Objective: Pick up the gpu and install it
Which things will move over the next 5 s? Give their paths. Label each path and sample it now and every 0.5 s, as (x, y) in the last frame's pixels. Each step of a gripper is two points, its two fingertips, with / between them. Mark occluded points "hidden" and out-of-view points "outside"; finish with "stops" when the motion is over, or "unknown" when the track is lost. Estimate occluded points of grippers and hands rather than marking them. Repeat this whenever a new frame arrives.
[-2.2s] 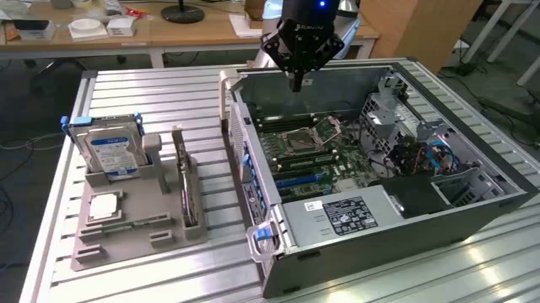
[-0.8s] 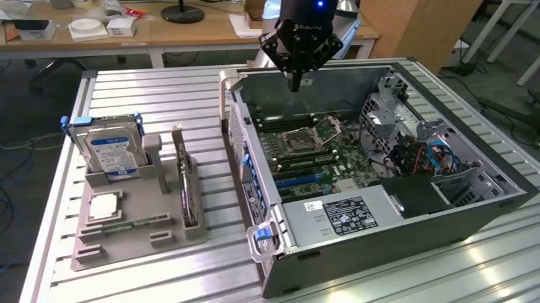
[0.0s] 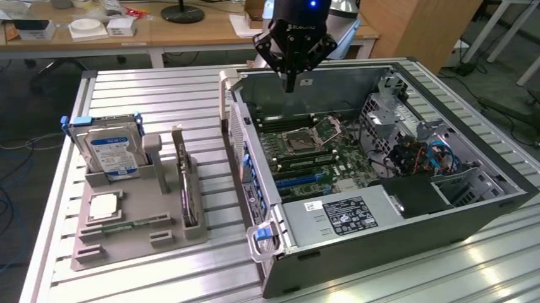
gripper: (287, 92)/(287, 92) (283, 92)/(283, 92) (281, 92)/(280, 92) (278, 93)/(278, 93) (275, 93)/(275, 93) (272, 93)/(272, 93) (270, 94)/(269, 94) (267, 94)/(267, 94) (264, 94)/(264, 94) (262, 94)/(262, 94) (259, 95)/(259, 95)

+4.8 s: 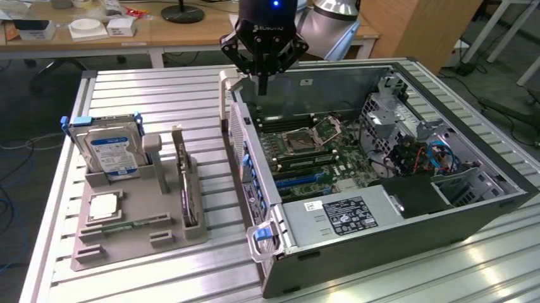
gripper: (260, 95)/(260, 95) (257, 95)/(257, 95) (253, 95)/(253, 95) (250, 96)/(250, 96) (246, 96)/(246, 96) (242, 96)/(242, 96) (238, 97)/(238, 97) (234, 97)/(234, 97) (231, 98)/(231, 98) (228, 98)/(228, 98) (224, 98)/(224, 98)

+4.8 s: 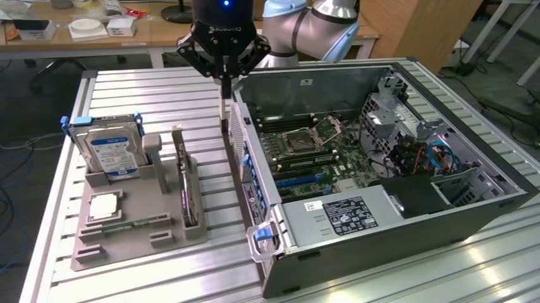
gripper: (226, 98)/(226, 98) (222, 98)/(222, 99) (219, 99)/(219, 99) (215, 99)/(215, 99) (212, 100)/(212, 100) (208, 100)/(208, 100) (205, 100)/(204, 100) (201, 101)/(201, 101) (197, 101)/(197, 101) (193, 102)/(193, 102) (190, 102)/(190, 102)

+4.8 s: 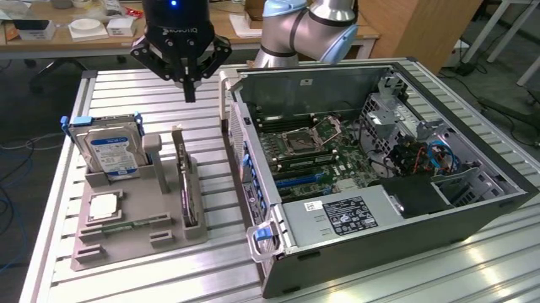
gripper: (191, 102)/(191, 102) (188, 102)/(188, 102) (185, 103)/(185, 103) (181, 103)/(181, 103) (178, 104)/(178, 104) (175, 105)/(175, 105) (172, 106)/(172, 106) (170, 107)/(170, 107) (168, 107)/(168, 107) stops

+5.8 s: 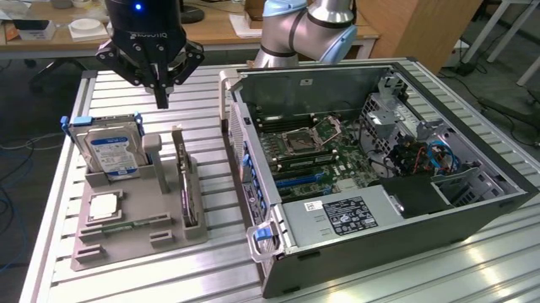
gripper: (164, 108)/(164, 108) (164, 108)/(163, 108) (172, 108)/(155, 108) (176, 107)/(150, 108) (176, 108)/(150, 110) (176, 109)/(150, 112) (177, 113)/(151, 116) (177, 117)/(151, 120) (178, 118)/(151, 122) stops

